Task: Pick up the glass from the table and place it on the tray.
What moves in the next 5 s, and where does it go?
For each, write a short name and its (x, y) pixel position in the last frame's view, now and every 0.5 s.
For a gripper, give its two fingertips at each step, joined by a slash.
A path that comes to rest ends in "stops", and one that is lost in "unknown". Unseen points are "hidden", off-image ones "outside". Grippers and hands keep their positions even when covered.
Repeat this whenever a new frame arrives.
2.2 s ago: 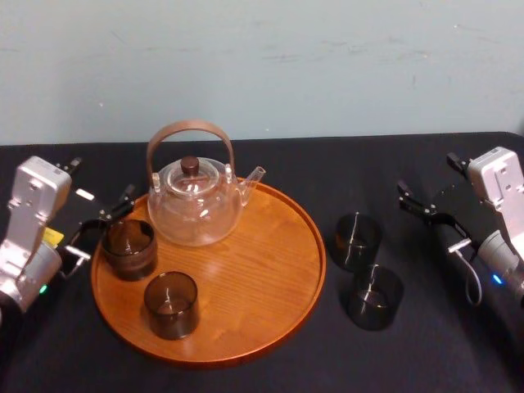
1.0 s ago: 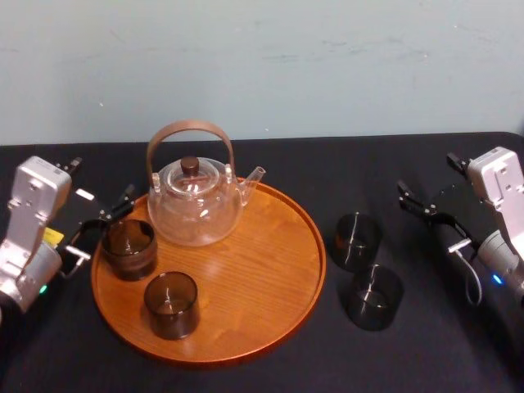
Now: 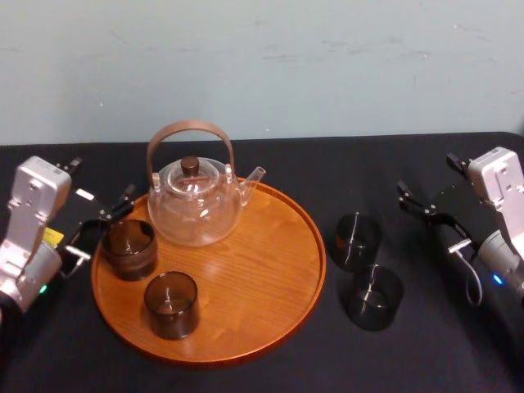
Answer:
robot's right gripper: (402, 181)/(449, 156) (402, 192)/(447, 167) (410, 217)/(455, 190) (415, 248)/(457, 219) (406, 279)/(444, 246) (394, 295)/(429, 258) (375, 310)/(407, 271) (372, 312)/(405, 274) (368, 310)/(400, 273) (365, 309)/(397, 273) (362, 303)/(393, 269)

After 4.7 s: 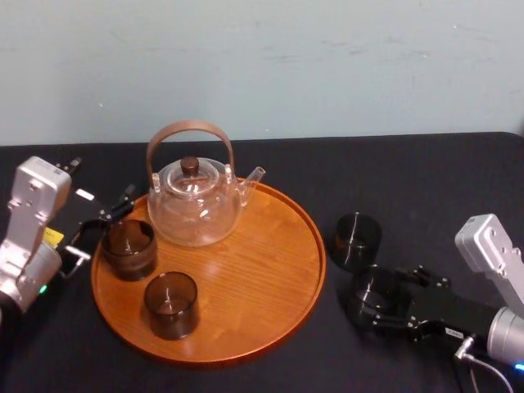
smoky glass cup: (375, 298) (375, 298) (375, 297) (376, 296) (376, 296) (371, 286) (356, 269) (319, 263) (294, 264) (280, 271) (266, 278)
robot's right gripper: (364, 307)/(396, 272) (360, 303)/(391, 269) (359, 303)/(390, 269) (361, 301)/(389, 270) (361, 301)/(389, 270) (358, 297)/(385, 265) (343, 279)/(368, 242) (308, 272)/(332, 233) (282, 274)/(304, 233) (271, 278)/(292, 237) (253, 291)/(272, 248)

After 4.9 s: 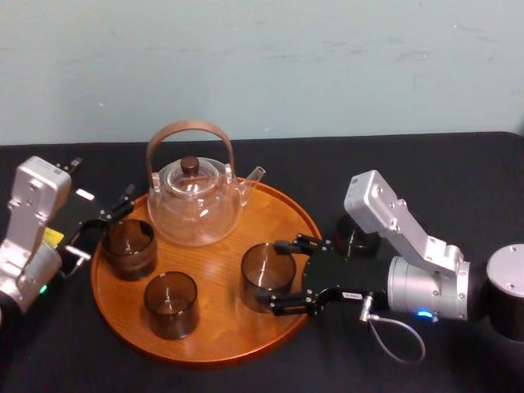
smoky glass cup: (268, 278) (260, 282) (254, 286) (254, 290) (255, 292) stops
robot's right gripper: (256, 289)/(275, 247) (245, 292)/(264, 251) (241, 296)/(260, 256) (242, 299)/(262, 260) (242, 301)/(262, 262) (242, 302)/(262, 262) (242, 304)/(263, 260) (243, 304)/(265, 260) (273, 311)/(293, 264) (315, 307)/(337, 260) (362, 284)/(391, 246)

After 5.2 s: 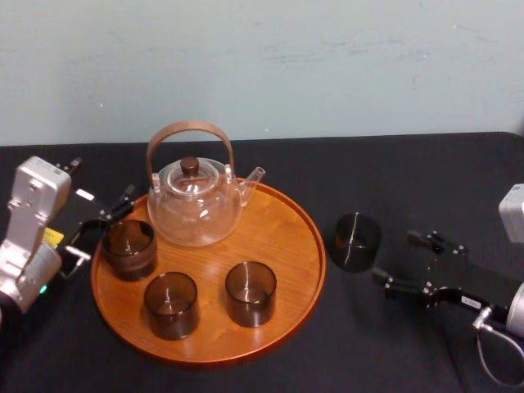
smoky glass cup: (357, 242) (357, 242) (357, 242) (357, 242) (357, 242) (358, 242) (358, 240) (359, 237) (357, 228) (341, 205) (308, 205)
robot's right gripper: (374, 268)/(407, 235) (380, 257)/(415, 231) (370, 250)/(405, 226) (356, 248)/(389, 225) (344, 245)/(377, 221) (339, 242)/(371, 218) (339, 242)/(371, 219) (340, 240)/(370, 219) (342, 230)/(371, 208) (321, 207)/(349, 181) (287, 209)/(312, 181)

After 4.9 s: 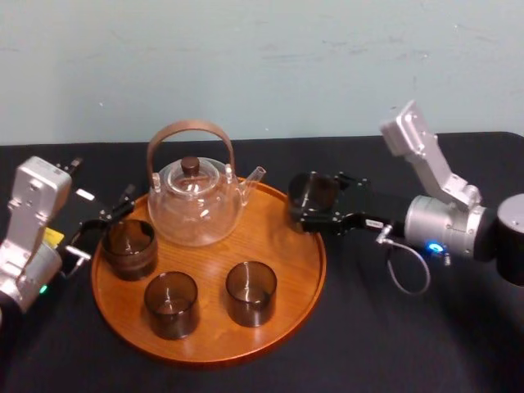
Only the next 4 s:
smoky glass cup: (313, 203) (291, 212) (285, 223) (283, 233) stops
robot's right gripper: (291, 208)/(317, 179) (271, 219)/(295, 190) (267, 228)/(291, 200) (265, 240)/(291, 210) (265, 240)/(291, 210) (289, 234)/(316, 202) (333, 237)/(362, 205) (365, 205)/(403, 180) (370, 201)/(410, 180)

